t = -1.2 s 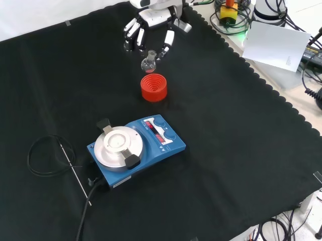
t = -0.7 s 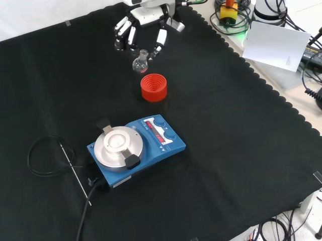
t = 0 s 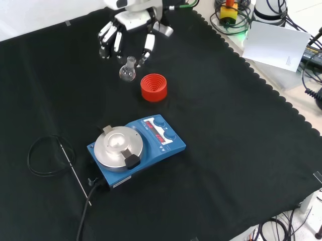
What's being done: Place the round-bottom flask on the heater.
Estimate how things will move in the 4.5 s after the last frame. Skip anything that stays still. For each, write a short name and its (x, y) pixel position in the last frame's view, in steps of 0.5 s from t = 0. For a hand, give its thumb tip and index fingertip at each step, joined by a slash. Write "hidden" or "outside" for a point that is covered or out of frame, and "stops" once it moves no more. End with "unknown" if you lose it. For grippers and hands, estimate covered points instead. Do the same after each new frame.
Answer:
clear glass round-bottom flask: (128, 71) (119, 91) (119, 104) (119, 116) (118, 127) (116, 132) (117, 135) (117, 136) stops
white five-fingered robot hand: (138, 67)/(122, 62) (129, 87)/(112, 84) (129, 99)/(110, 97) (128, 110)/(109, 109) (127, 121)/(108, 121) (125, 126)/(106, 127) (125, 128)/(106, 130) (127, 128)/(102, 131) (128, 127)/(94, 133) (134, 122)/(99, 128)

